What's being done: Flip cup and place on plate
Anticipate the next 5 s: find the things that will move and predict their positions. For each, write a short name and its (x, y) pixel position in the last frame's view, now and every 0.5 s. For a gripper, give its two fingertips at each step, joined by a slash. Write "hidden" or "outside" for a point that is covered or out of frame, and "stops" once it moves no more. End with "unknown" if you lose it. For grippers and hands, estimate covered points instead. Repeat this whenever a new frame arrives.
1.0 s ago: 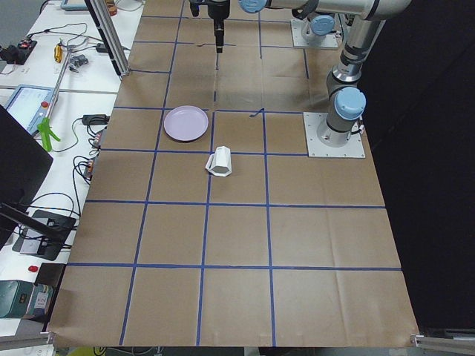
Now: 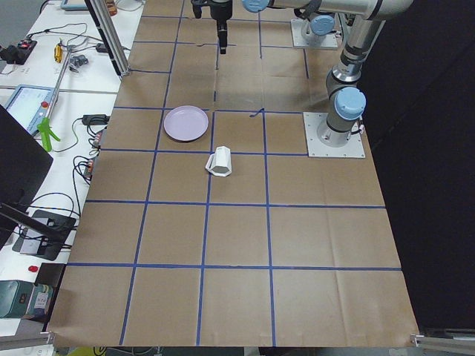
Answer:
white faceted cup: (220, 161) (220, 161) (220, 161) (220, 161) (220, 161) (220, 161) (220, 161) (220, 161) (220, 161) (220, 156) (218, 146)
robot's left gripper: (223, 55)/(222, 40) (216, 79)/(215, 63) (212, 135)/(214, 114) (215, 162)/(220, 139) (217, 183)/(221, 160) (221, 176)/(224, 158) (226, 171)/(228, 156) (222, 167)/(222, 153) (219, 162)/(219, 153) (219, 156)/(219, 155) (217, 142)/(217, 141)

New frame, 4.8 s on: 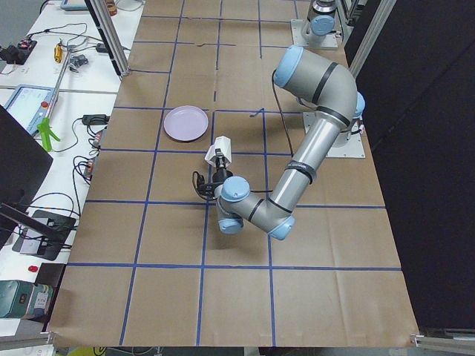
white faceted cup: (220, 151) (214, 135) (209, 119) (191, 96) (184, 91) (185, 101) (187, 111) (188, 116) stops
robot's left gripper: (218, 149)/(218, 149) (218, 124)/(218, 123) (207, 108)/(207, 107) (186, 89)/(186, 88) (184, 74)/(184, 74) (188, 94)/(188, 93) (188, 106)/(188, 106) (187, 110)/(188, 105) (191, 106)/(194, 94) (212, 77)/(213, 63) (229, 56)/(229, 42)

